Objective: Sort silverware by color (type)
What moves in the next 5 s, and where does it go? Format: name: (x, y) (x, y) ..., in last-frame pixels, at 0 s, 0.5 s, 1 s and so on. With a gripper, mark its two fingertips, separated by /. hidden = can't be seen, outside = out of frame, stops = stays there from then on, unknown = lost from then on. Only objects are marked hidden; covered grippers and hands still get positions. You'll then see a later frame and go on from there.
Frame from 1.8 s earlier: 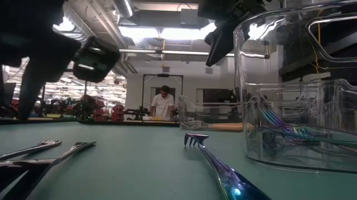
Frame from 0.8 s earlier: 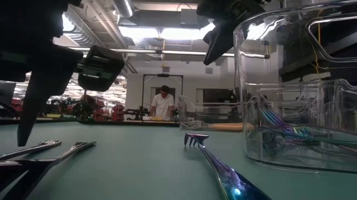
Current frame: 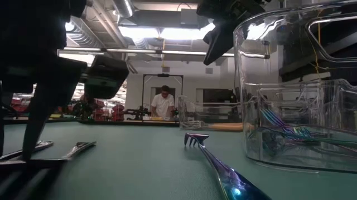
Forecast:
black metal fork: (15, 154) (31, 178) (51, 134) (128, 83) (179, 55) (194, 44) (193, 30) (191, 27) (192, 26) stops
black metal fork: (44, 168) (152, 167) stops
iridescent rainbow fork: (224, 171) (231, 171) stops
robot's left gripper: (20, 165)/outside (17, 171)/(14, 171) (26, 134)/(25, 134) (133, 66)/(133, 66) (169, 60)/(169, 60) (190, 51)/(190, 51) (196, 26)/(196, 26) (197, 21)/(197, 21) (197, 18)/(197, 18) (199, 16)/(199, 16) (199, 16)/(199, 16)
robot's right gripper: (208, 61)/(205, 63) (208, 61)/(205, 63) (208, 61)/(206, 63) (219, 46)/(217, 48) (244, 25)/(245, 26) (265, 50)/(266, 51) (231, 40)/(233, 44) (210, 23)/(211, 27) (207, 13)/(208, 18) (203, 3)/(204, 8) (201, 5)/(201, 8)

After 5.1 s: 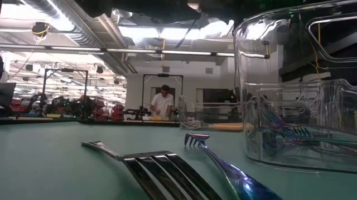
black metal fork: (194, 24) (194, 24) (196, 25) (208, 25) (241, 29) (268, 36) hidden hidden hidden hidden hidden
robot's right gripper: (201, 6)/(201, 7) (201, 6)/(201, 6) (202, 8)/(202, 8) (216, 4)/(216, 4) (246, 10)/(246, 10) (270, 19)/(270, 19) (278, 47)/(278, 47) (275, 75)/(275, 75) (284, 100)/(284, 100) (284, 119)/(284, 119) (288, 124)/(289, 124)

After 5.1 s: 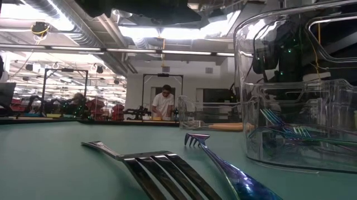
black metal fork: (152, 167) (152, 167) (152, 167) (152, 167) (152, 167) (152, 167) (149, 168) (158, 167) (161, 163) (151, 145) (138, 120)
iridescent rainbow fork: (231, 171) (231, 171) (231, 171) (231, 171) (231, 171) (231, 171) (231, 171) (235, 171) (238, 171) (245, 171) (257, 170)
robot's left gripper: (198, 18)/(200, 18) (198, 24)/(200, 24) (201, 46)/(201, 43) (178, 54)/(175, 51) (135, 64)/(125, 61) (117, 124)/(105, 124) (114, 139)/(101, 140) (110, 157)/(98, 159) (100, 158)/(98, 158) (97, 136)/(96, 136) (96, 128)/(95, 128)
robot's right gripper: (288, 124)/(289, 124) (283, 123)/(289, 124) (282, 123)/(290, 123) (275, 104)/(283, 106) (262, 91)/(268, 94) (252, 82)/(257, 87) (234, 57)/(238, 65) (233, 49)/(236, 58) stops

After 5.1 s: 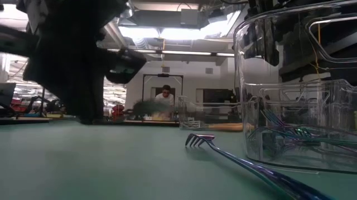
black metal fork: (135, 115) (141, 118) (148, 120) (156, 115) (165, 110) (178, 102) (197, 79) (208, 48) (212, 35) stops
robot's left gripper: (96, 119)/(95, 119) (97, 115)/(96, 115) (123, 119)/(122, 119) (146, 115)/(146, 115) (156, 112)/(156, 112) (173, 103)/(174, 103) (197, 81)/(198, 81) (210, 44)/(210, 44) (213, 34)/(213, 34) stops
robot's right gripper: (232, 49)/(235, 58) (230, 45)/(232, 54) (230, 46)/(233, 54) (230, 46)/(233, 54) (230, 46)/(233, 54) (230, 46)/(232, 54) (229, 50)/(232, 58) (221, 43)/(223, 51) (213, 27)/(214, 36) (211, 24)/(212, 32) (212, 28)/(212, 28)

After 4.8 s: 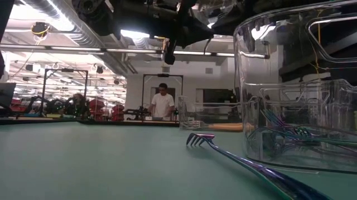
black metal fork: (213, 33) (214, 34) (218, 30) (245, 40) hidden hidden hidden hidden hidden hidden hidden
robot's left gripper: (213, 33)/(214, 33) (213, 35)/(214, 32) (212, 37)/(215, 31) (212, 40)/(215, 34) (212, 39)/(216, 33) (211, 46)/(215, 40) (211, 46)/(215, 40) (211, 46)/(215, 40) (211, 46)/(215, 40) (211, 46)/(215, 40) (211, 50)/(214, 45)
robot's right gripper: (211, 27)/(212, 30) (212, 28)/(212, 28) (215, 24)/(216, 24) (241, 33)/(241, 33) (260, 55)/(261, 55) (283, 72)/(283, 72) (302, 89)/(302, 89) (300, 105)/(300, 105) (295, 119)/(295, 119) (290, 123)/(292, 124) (287, 123)/(291, 124)

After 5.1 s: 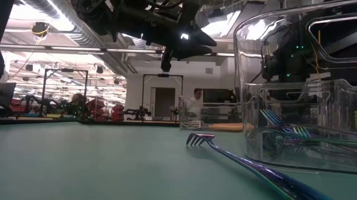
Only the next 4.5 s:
robot's left gripper: (212, 49)/(215, 44) (218, 47)/(221, 41) (216, 58)/(219, 51) (213, 64)/(216, 58) (199, 74)/(204, 63) (174, 75)/(182, 60) (182, 108)/(192, 92) (210, 132)/(222, 116) (204, 141)/(217, 128) (199, 144)/(210, 134)
robot's right gripper: (287, 123)/(291, 124) (286, 120)/(290, 121) (270, 88)/(273, 90) (247, 57)/(249, 60) (254, 49)/(256, 53) (253, 41)/(254, 46) stops

